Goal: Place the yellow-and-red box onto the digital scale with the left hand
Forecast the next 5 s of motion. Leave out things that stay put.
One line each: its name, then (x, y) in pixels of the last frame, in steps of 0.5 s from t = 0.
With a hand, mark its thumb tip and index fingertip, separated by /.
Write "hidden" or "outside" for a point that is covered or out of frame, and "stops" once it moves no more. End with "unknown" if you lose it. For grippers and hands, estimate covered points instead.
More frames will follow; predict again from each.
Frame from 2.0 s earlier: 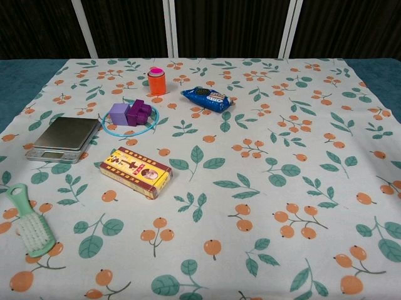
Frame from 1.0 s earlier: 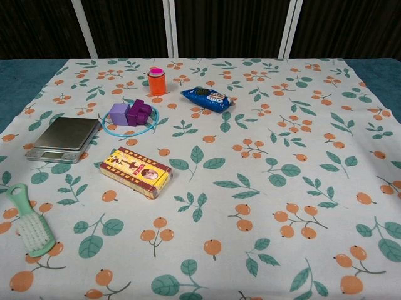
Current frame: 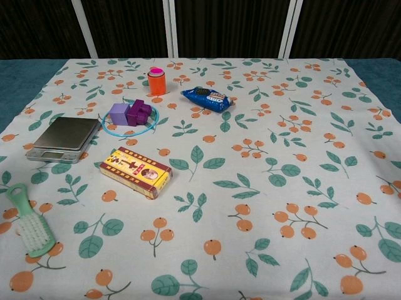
left robot hand: outside (0, 209)/(7, 146) (0, 207)/(23, 141) (0, 211)/(28, 147) (0, 212)/(30, 149) (0, 212)/(30, 148) (0, 213)/(31, 150) stops

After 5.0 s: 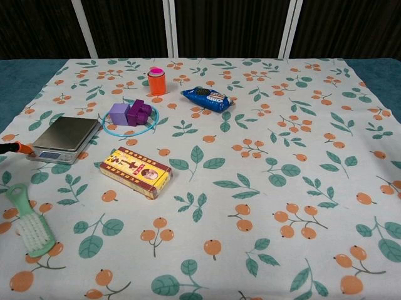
yellow-and-red box: (136, 172) (136, 172) (136, 172) (136, 172) (136, 172) (136, 172) (136, 172) (138, 170) (125, 129) (70, 112) (64, 119)
left robot hand: (0, 216)/(31, 152) (0, 171)/(34, 103) (21, 151)/(70, 82) (65, 165)/(123, 103) (100, 184)/(155, 131) (116, 184)/(161, 140) (120, 183)/(158, 149) (123, 180)/(153, 153) (110, 141)/(140, 112) (59, 122)/(84, 96) (56, 129)/(79, 105)

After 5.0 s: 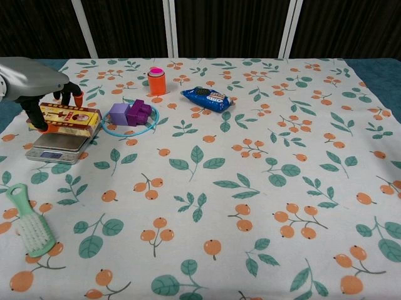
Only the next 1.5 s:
yellow-and-red box: (64, 119) (60, 126) (63, 127) (63, 127)
left robot hand: (56, 129)/(79, 105) (51, 136)/(75, 112) (50, 133)/(84, 95) (49, 126)/(86, 81)

